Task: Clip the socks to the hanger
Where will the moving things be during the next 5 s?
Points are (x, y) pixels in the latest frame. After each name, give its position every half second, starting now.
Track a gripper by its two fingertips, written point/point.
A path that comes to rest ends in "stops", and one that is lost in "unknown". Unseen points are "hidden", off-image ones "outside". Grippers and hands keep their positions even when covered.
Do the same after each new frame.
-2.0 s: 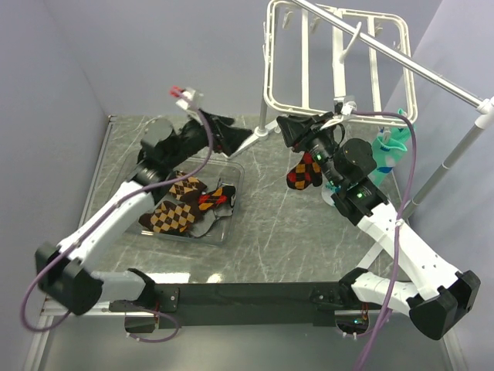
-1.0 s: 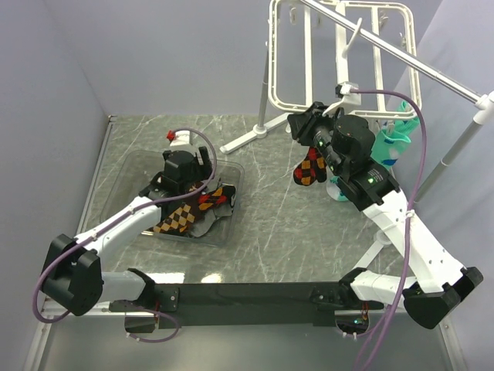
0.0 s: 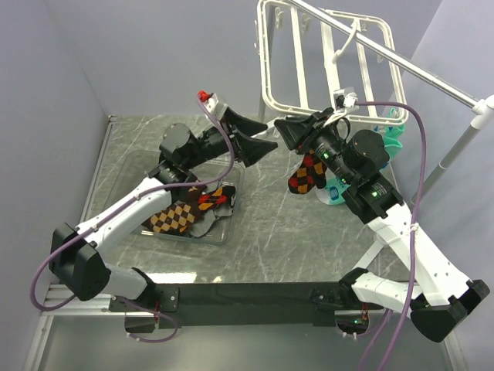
white clip hanger: (330, 63) (330, 63) (332, 63) (329, 62) (327, 61) (328, 61) (328, 59) (326, 55) stops
red and black argyle sock: (309, 169) (301, 162) (307, 166) (306, 167) (304, 165) (303, 162) stops
robot's left gripper: (267, 126)/(277, 143) (280, 129)/(282, 132) (282, 130)/(282, 131) (282, 133)/(282, 134) (281, 132)/(282, 132) (280, 130)/(281, 133) (240, 116)/(257, 129) (212, 138)/(233, 142) (205, 181)/(222, 183) (214, 197)/(230, 204) (214, 196)/(228, 203)
robot's right gripper: (277, 121)/(284, 119) (275, 121)/(282, 119) (272, 121)/(290, 117) (276, 123)/(291, 118) (273, 122)/(284, 114) (276, 118)/(282, 114) (284, 109)/(290, 108) (290, 110)/(296, 111) (286, 114)/(292, 114) stops

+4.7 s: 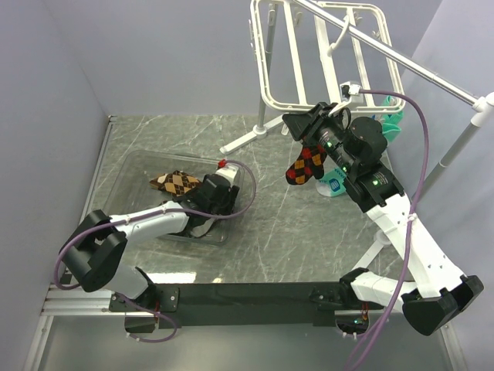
red and black argyle sock: hidden hidden (207, 195) (219, 188) (204, 173) (188, 196) (191, 200) (194, 200) hidden hidden hidden
robot's left gripper: (213, 196)/(229, 203) (217, 195)/(226, 199) (215, 177)/(215, 177) (227, 168)/(227, 168) (202, 146)/(202, 146) (158, 175)/(158, 175) (145, 181)/(162, 166) (206, 184)/(226, 190) (205, 188)/(222, 197) (204, 194)/(217, 201) (208, 196)/(210, 197)

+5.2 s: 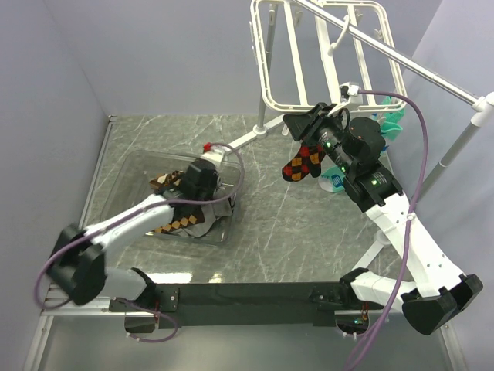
red and black argyle sock: hidden (218, 179) (247, 183) (262, 176) (266, 173) (271, 167) (271, 164) (272, 164) (276, 162) (276, 162) (281, 162)
robot's left gripper: (207, 184)/(210, 185) (222, 163)/(222, 164) (258, 166)/(258, 166) (272, 156)/(272, 156) (273, 154)/(274, 154) (274, 154)/(275, 154) (276, 150)/(277, 150) (278, 150)/(278, 150) (281, 149)/(282, 149) (282, 148)/(283, 148) (286, 147)/(286, 147)

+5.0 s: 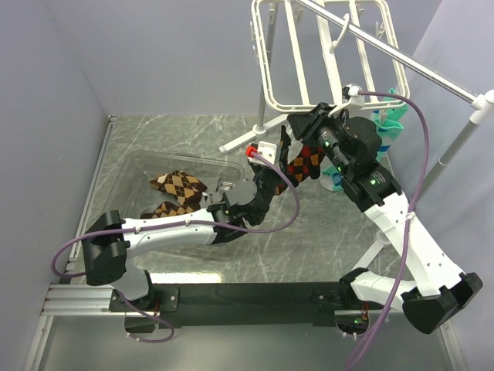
robot's left gripper: (286, 147)/(286, 147) (289, 145)/(289, 146) (290, 151)/(291, 151) (280, 151)/(281, 151) (286, 145)/(286, 145) (287, 147)/(287, 147) (285, 144)/(285, 144) (285, 142)/(286, 143) (287, 140)/(288, 140) (291, 140)/(291, 140) (291, 135)/(292, 135)

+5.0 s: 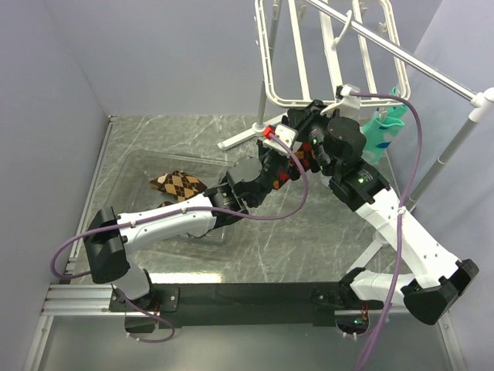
red and black argyle sock: (306, 156) (306, 156) (305, 156) (306, 155) (306, 153) (305, 156) (309, 153) (322, 158) (329, 169) (326, 165) (326, 169)
red and black argyle sock: (286, 158) (286, 156) (284, 157) (281, 162) (279, 153) (278, 156) (279, 160) (294, 163) (308, 181) (311, 174) (312, 183)
teal socks: (370, 142) (368, 145) (367, 147) (365, 147) (361, 152) (364, 151) (367, 147) (379, 136) (373, 126) (373, 125) (373, 120)
robot's left gripper: (291, 135)/(292, 135) (289, 133)/(290, 133) (282, 141)/(283, 141) (266, 141)/(283, 150) (230, 97)/(252, 107) (246, 64)/(268, 72) (262, 75)/(267, 75) (269, 90)/(273, 90) (282, 106)/(285, 107) (296, 113)/(299, 113) (296, 113)/(300, 113)
robot's right gripper: (292, 110)/(299, 112) (283, 110)/(305, 116) (286, 112)/(311, 118) (299, 112)/(324, 119) (316, 122)/(342, 130) (328, 153)/(354, 159) (329, 153)/(354, 158) (341, 135)/(366, 139) (323, 127)/(350, 125) (302, 127)/(327, 113) (296, 124)/(312, 113)

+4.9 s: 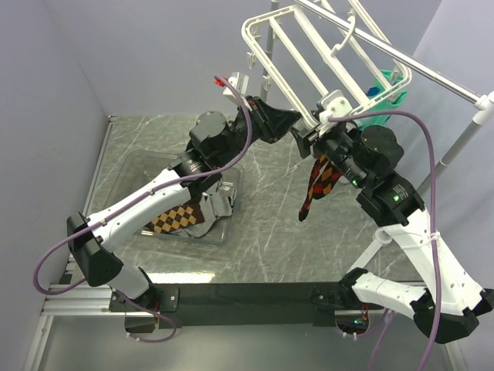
white clip hanger: (329, 53) (331, 51) (334, 53) (339, 55) (343, 60) (340, 62) (331, 63) (328, 65) (333, 64) stops
red and black argyle sock: (328, 172) (319, 162) (324, 167) (328, 166) (333, 170) (330, 168) (319, 161) (315, 161) (312, 158) (308, 155) (307, 157)
red and black argyle sock: (313, 185) (310, 177) (311, 182) (313, 181) (314, 183) (311, 183) (305, 178) (294, 180) (284, 169) (280, 157) (279, 159)
teal socks: (374, 120) (373, 121) (378, 120) (383, 120) (394, 123) (392, 130) (379, 140) (368, 151) (368, 157) (371, 159) (371, 161)
robot's left gripper: (296, 112)/(299, 113) (285, 109)/(296, 111) (239, 57)/(258, 57) (247, 47)/(263, 46) (253, 55)/(262, 54) (253, 65)/(259, 64) (270, 91)/(276, 90) (275, 96)/(282, 95) (235, 92)/(254, 92) (218, 27)/(247, 34) (175, 87)/(198, 84)
robot's right gripper: (292, 128)/(313, 113) (300, 121)/(308, 115) (305, 124)/(313, 118) (306, 125)/(314, 119) (307, 132)/(324, 120) (317, 123)/(337, 113) (312, 126)/(331, 117) (321, 120)/(340, 116) (334, 122)/(355, 121) (308, 147)/(331, 144) (330, 176)/(350, 170)

